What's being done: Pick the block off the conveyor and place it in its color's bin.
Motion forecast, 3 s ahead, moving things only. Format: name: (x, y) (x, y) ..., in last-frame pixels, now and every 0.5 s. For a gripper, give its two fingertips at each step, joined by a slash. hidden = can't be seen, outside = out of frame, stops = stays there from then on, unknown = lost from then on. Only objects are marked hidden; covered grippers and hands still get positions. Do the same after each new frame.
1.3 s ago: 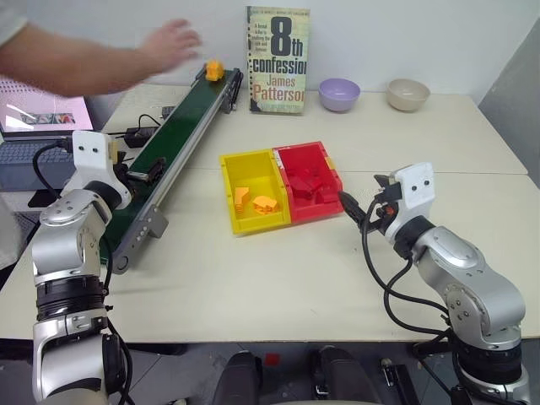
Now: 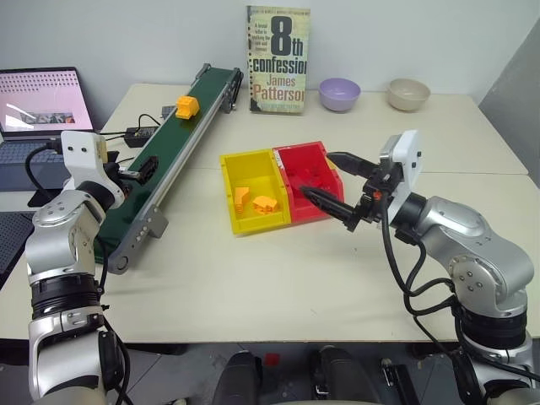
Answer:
yellow toy block: (186, 107) (173, 125) (157, 146) (139, 167) (152, 164) (213, 161) (252, 190)
left gripper: (117, 152)/(155, 157) (121, 152)/(158, 157) (124, 154)/(160, 159) (123, 161)/(155, 165) (147, 153)/(173, 158) (214, 140)/(235, 150) (249, 149)/(267, 166)
right gripper: (300, 188)/(326, 155) (290, 198)/(312, 160) (283, 203)/(304, 162) (283, 199)/(305, 159) (291, 209)/(313, 169) (305, 222)/(329, 185) (310, 219)/(337, 184)

